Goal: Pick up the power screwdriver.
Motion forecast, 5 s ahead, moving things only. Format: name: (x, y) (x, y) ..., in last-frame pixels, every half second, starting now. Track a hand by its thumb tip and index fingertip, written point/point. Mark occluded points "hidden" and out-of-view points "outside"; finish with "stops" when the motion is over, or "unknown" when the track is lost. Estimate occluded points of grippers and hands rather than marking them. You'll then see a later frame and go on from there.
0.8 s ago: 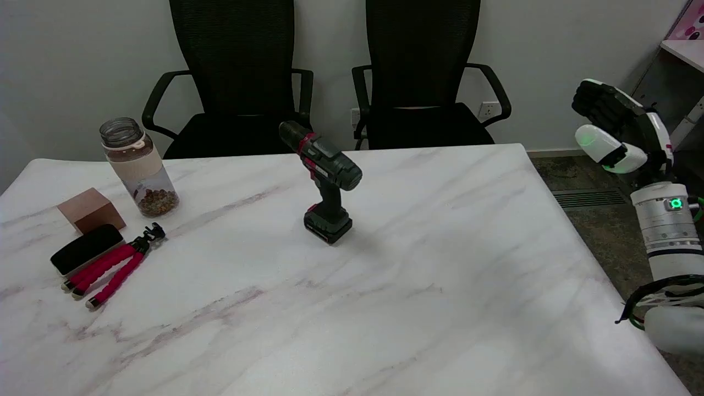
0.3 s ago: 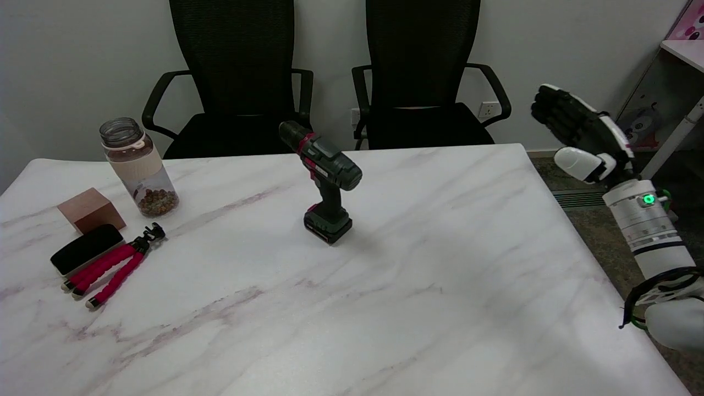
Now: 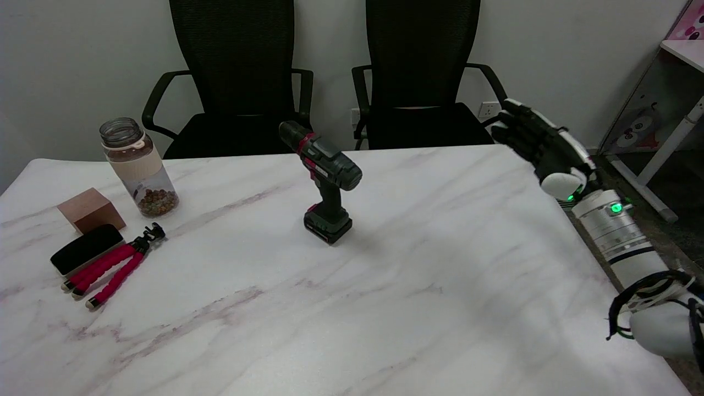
black and white robot hand: (549, 184)/(505, 102) (481, 209)/(442, 133) (420, 208)/(396, 138) (359, 207)/(349, 143) (333, 205)/(332, 143) (316, 202)/(323, 142) (305, 200)/(318, 141) (304, 196)/(319, 139) (305, 192)/(318, 141) (306, 188)/(317, 145) (307, 188)/(312, 157)

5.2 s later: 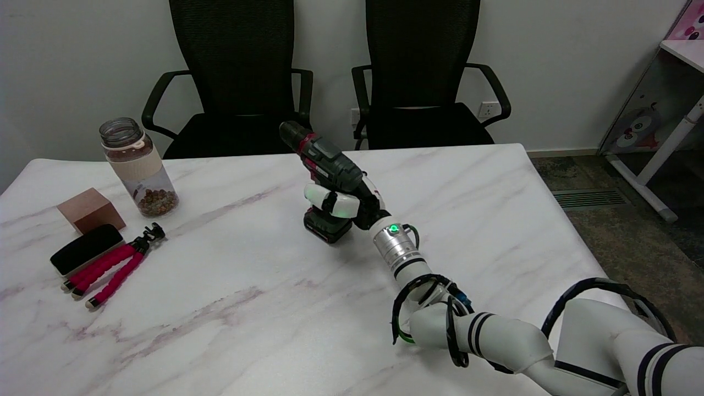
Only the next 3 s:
green and black power screwdriver: (324, 180) (326, 181) (324, 180) (323, 178) (321, 175) (316, 165) (329, 137)
black and white robot hand: (307, 188)/(309, 164) (309, 185)/(310, 173) (303, 180)/(307, 170) (297, 175)/(304, 166) (293, 171)/(301, 163) (283, 157)/(293, 154) (296, 133)/(307, 130)

